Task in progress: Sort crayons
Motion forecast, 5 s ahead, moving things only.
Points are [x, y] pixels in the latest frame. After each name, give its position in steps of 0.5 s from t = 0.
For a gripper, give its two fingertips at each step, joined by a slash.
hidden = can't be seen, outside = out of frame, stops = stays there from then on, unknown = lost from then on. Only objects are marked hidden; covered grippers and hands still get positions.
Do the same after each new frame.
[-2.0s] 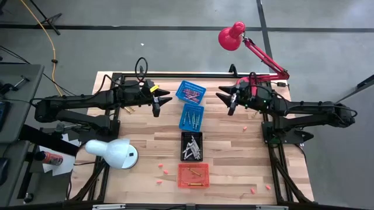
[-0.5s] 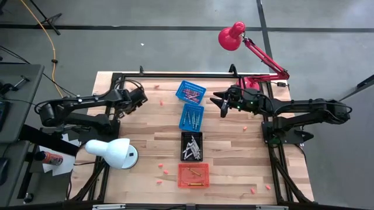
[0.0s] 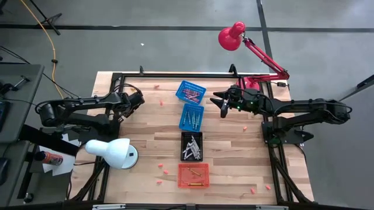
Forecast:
gold crayon: hidden hidden hidden hidden [169, 87] [177, 89] [183, 93] [185, 93] [184, 93] [196, 103] [205, 147]
robot's left gripper: [131, 111]/[133, 109] [129, 110]/[131, 108] [130, 110]/[133, 108] [132, 109]/[133, 109] [161, 99]/[161, 99] [178, 92]/[178, 92] [181, 96]/[181, 96] [183, 98]/[183, 98] [183, 97]/[183, 97] [170, 90]/[172, 94] [163, 83]/[166, 88]
robot's right gripper: [210, 98]/[213, 94] [210, 98]/[213, 94] [210, 99]/[213, 94] [210, 99]/[213, 94] [210, 99]/[213, 94] [210, 98]/[210, 93] [198, 99]/[199, 93] [183, 99]/[184, 92] [183, 94]/[183, 94] [199, 97]/[199, 97] [203, 145]/[203, 145]

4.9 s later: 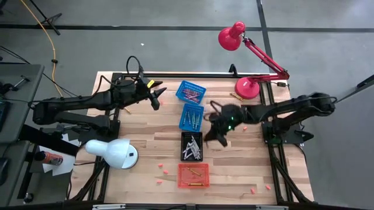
gold crayon: [206, 142] [198, 167] hidden hidden [193, 181] stops
robot's left gripper: [163, 82]/[166, 88] [162, 83]/[165, 88] [161, 83]/[165, 89] [161, 83]/[165, 89] [162, 83]/[165, 88] [181, 91]/[181, 97] [180, 90]/[181, 96] [179, 89]/[180, 95] [179, 89]/[180, 94] [178, 86]/[179, 91] [178, 86]/[179, 91]
robot's right gripper: [204, 139]/[204, 139] [199, 166]/[199, 166] [193, 173]/[193, 172] [203, 171]/[202, 163] [228, 144]/[229, 137] [217, 103]/[218, 96] [217, 98]/[219, 92] [228, 105]/[235, 104] [247, 109]/[255, 112] [253, 112]/[259, 116] [253, 113]/[254, 114]

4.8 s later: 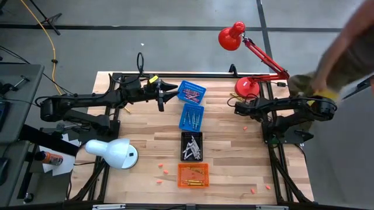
gold crayon: hidden hidden [222, 109] [199, 96] [195, 106] [194, 131] hidden hidden [190, 174] stops
robot's left gripper: [178, 86]/[179, 91] [177, 86]/[178, 90] [168, 79]/[170, 84] [169, 81]/[171, 86] [171, 87]/[172, 93] [169, 83]/[171, 89] [169, 83]/[171, 89] [169, 84]/[171, 90] [169, 84]/[171, 91] stops
robot's right gripper: [253, 113]/[258, 116] [252, 114]/[252, 114] [220, 112]/[220, 112] [199, 99]/[199, 99] [198, 97]/[198, 97] [199, 133]/[199, 133] [200, 175]/[200, 175] [199, 179]/[199, 176] [213, 157]/[213, 150] [215, 133]/[216, 127] [206, 102]/[208, 95]

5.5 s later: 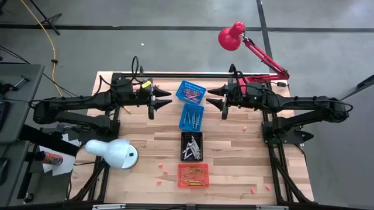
robot's left gripper: [171, 94]/[172, 100] [172, 95]/[172, 102] [171, 92]/[172, 99] [171, 92]/[172, 98] [170, 90]/[172, 96] [159, 87]/[163, 90] [134, 108]/[140, 108] [127, 108]/[133, 106] [125, 112]/[130, 109] [126, 114]/[130, 111] [131, 110]/[131, 110]
robot's right gripper: [207, 99]/[208, 92] [207, 100]/[208, 93] [207, 103]/[209, 96] [207, 103]/[209, 97] [208, 104]/[210, 98] [209, 105]/[212, 99] [210, 105]/[212, 99] [208, 109]/[210, 104] [208, 110]/[211, 104] [211, 112]/[213, 106] [211, 112]/[213, 106]

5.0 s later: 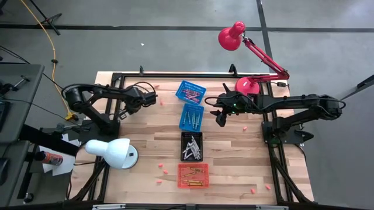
gold crayon: hidden hidden [165, 92] [174, 102] [176, 110] [181, 123] [190, 153] [197, 177] [194, 178] [191, 179] [189, 179]
robot's left gripper: [131, 110]/[131, 110] [149, 103]/[149, 103] [167, 97]/[167, 97] [169, 103]/[169, 103] [168, 104]/[168, 104] [178, 123]/[178, 123] [193, 163]/[193, 163] [191, 173]/[191, 173] [191, 168]/[190, 171] [192, 134]/[191, 141] [180, 97]/[182, 102]
robot's right gripper: [211, 112]/[213, 106] [210, 112]/[213, 106] [206, 109]/[208, 103] [203, 106]/[205, 100] [201, 109]/[202, 104] [204, 120]/[204, 116] [220, 120]/[219, 114] [222, 120]/[221, 114] [221, 120]/[220, 114] [220, 118]/[220, 112] [215, 108]/[215, 102]

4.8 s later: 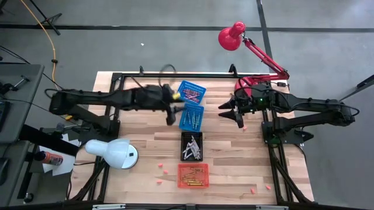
robot's left gripper: [185, 103]/[186, 109] [175, 97]/[177, 103] [174, 93]/[175, 99] [174, 93]/[175, 99] [151, 77]/[156, 77] [140, 91]/[144, 88] [133, 95]/[137, 91] [133, 98]/[136, 96] [137, 93]/[138, 93] [169, 90]/[169, 90] [177, 103]/[177, 103]
robot's right gripper: [219, 114]/[219, 108] [203, 101]/[204, 95] [194, 98]/[195, 93] [194, 96]/[196, 90] [194, 99]/[195, 93] [194, 99]/[196, 94] [194, 100]/[196, 94] [194, 102]/[196, 96] [194, 102]/[196, 96] [202, 86]/[204, 82] [204, 96]/[203, 90]

